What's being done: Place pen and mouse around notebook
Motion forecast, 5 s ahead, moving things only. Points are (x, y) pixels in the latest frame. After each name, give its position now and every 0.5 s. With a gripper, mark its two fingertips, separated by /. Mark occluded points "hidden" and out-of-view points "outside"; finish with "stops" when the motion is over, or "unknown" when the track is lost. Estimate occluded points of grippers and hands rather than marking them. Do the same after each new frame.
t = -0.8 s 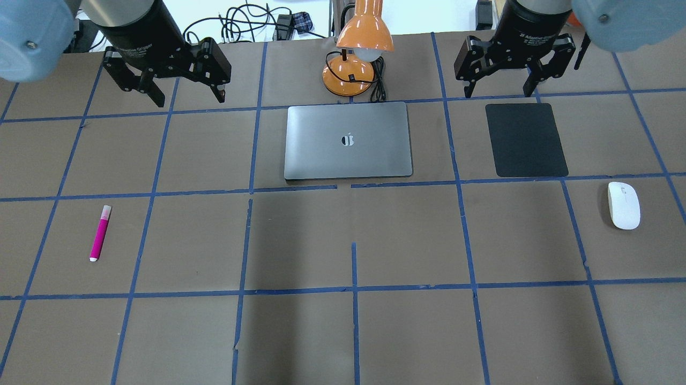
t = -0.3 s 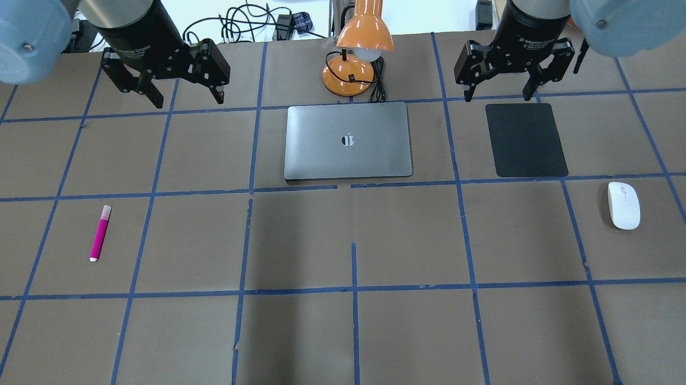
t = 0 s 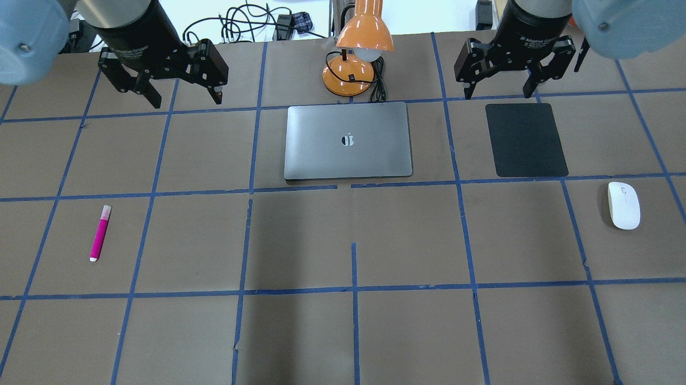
pink pen: (100, 233) (100, 233) (100, 233) (100, 233) (100, 233) (100, 233) (125, 220) (160, 203) (207, 190) (289, 191) (335, 210)
white computer mouse: (624, 205) (624, 205) (624, 205) (624, 205) (624, 205) (624, 205) (618, 189) (610, 167) (587, 142) (528, 119) (526, 131)
robot's left gripper: (162, 104)/(218, 100) (129, 138)/(180, 133) (100, 188)/(141, 184) (91, 219)/(127, 222) (93, 224)/(125, 226) (105, 224)/(115, 225) (103, 218)/(113, 218) (132, 197)/(141, 194) (198, 185)/(205, 178) (278, 191)/(282, 182) (323, 216)/(325, 207)
robot's right gripper: (468, 96)/(522, 95) (487, 97)/(540, 96) (569, 140)/(616, 140) (600, 193)/(644, 191) (616, 208)/(660, 208) (601, 203)/(643, 206) (605, 206)/(642, 207) (612, 195)/(640, 195) (568, 137)/(595, 135) (515, 120)/(540, 118) (515, 133)/(539, 130)

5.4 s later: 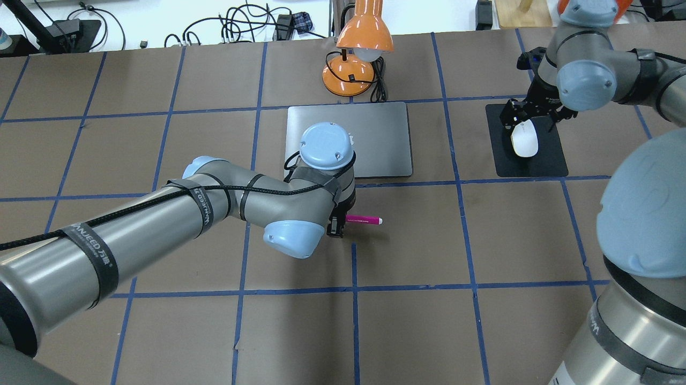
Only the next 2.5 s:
robot's left gripper: (340, 223)/(341, 214) (339, 227)/(343, 204) (301, 197)/(326, 163) (192, 157)/(240, 132) (113, 146)/(169, 133) (126, 144)/(183, 137)
robot's right gripper: (510, 133)/(546, 129) (514, 120)/(552, 117) (503, 101)/(548, 98) (464, 100)/(520, 99) stops

